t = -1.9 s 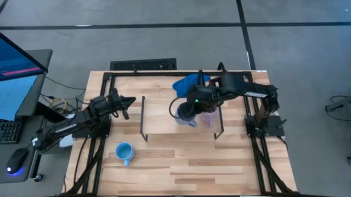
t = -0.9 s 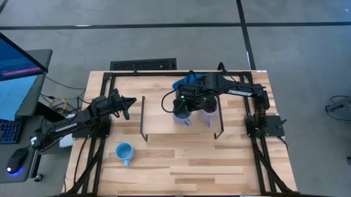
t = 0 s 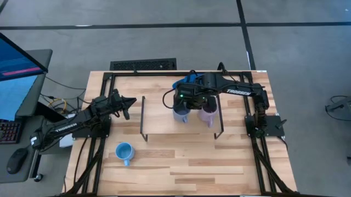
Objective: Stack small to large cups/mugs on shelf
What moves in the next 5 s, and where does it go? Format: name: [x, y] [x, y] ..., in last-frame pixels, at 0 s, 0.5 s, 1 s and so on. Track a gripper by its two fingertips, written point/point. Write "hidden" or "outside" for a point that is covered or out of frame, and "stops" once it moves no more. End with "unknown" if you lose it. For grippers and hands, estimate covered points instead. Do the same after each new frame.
robot's right gripper: [189, 108]/[190, 108] [190, 111]/[191, 111] [190, 111]/[191, 111] [190, 110]/[191, 110] [192, 112]/[193, 112] [191, 114]/[194, 114] [191, 113]/[194, 114] [188, 114]/[190, 114] [190, 115]/[191, 115] stops

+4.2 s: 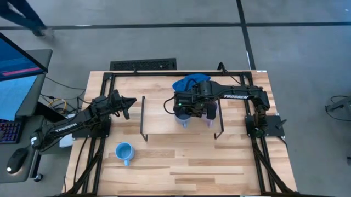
robot's right gripper: [189, 115]/[192, 115] [188, 115]/[193, 116] [185, 114]/[192, 115] [185, 105]/[191, 106] [185, 105]/[190, 105] [187, 104]/[190, 102] [188, 107]/[189, 103] [187, 120]/[186, 115] [181, 118]/[181, 113] [180, 121]/[179, 116] [181, 117]/[180, 112]

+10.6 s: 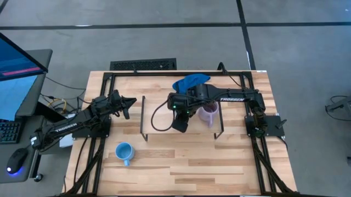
robot's left gripper: [136, 98]/[137, 99] [136, 98]/[137, 99] [136, 98]/[137, 99] [136, 98]/[137, 99] [136, 99]/[137, 99] [136, 99]/[137, 99] [136, 98]/[137, 99] [136, 98]/[137, 99] [136, 98]/[136, 98] [132, 100]/[132, 101] [123, 100]/[123, 100]
robot's right gripper: [179, 120]/[181, 115] [180, 119]/[183, 112] [178, 113]/[181, 106] [180, 103]/[182, 96] [199, 74]/[200, 71] [217, 82]/[217, 82] [224, 89]/[224, 89] [224, 98]/[224, 98] [226, 100]/[226, 100] [225, 103]/[225, 103] [223, 104]/[223, 103]

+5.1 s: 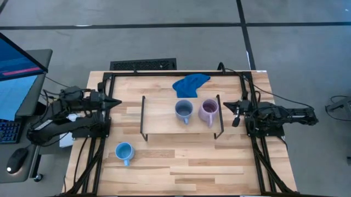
robot's left gripper: [122, 101]/[122, 101] [125, 105]/[125, 105] [126, 115]/[126, 115] [128, 115]/[129, 118] [126, 115]/[128, 121] [126, 128]/[127, 134] [124, 140]/[126, 147] stops

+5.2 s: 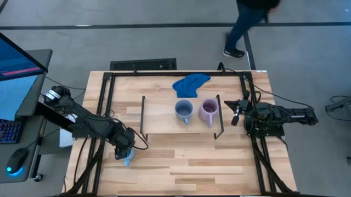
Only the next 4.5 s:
light blue mug: [125, 153] [127, 151] [128, 149] [128, 143] [129, 128] [134, 115] [149, 107] [156, 110] [159, 112] [159, 113]
robot's left gripper: [123, 142]/[125, 149] [125, 144]/[125, 145] [129, 139]/[129, 139] [127, 133]/[127, 133] [125, 118]/[125, 118] [131, 105]/[131, 105] [148, 95]/[148, 95] [156, 99]/[156, 99] [158, 101]/[158, 101] [158, 102]/[158, 103]

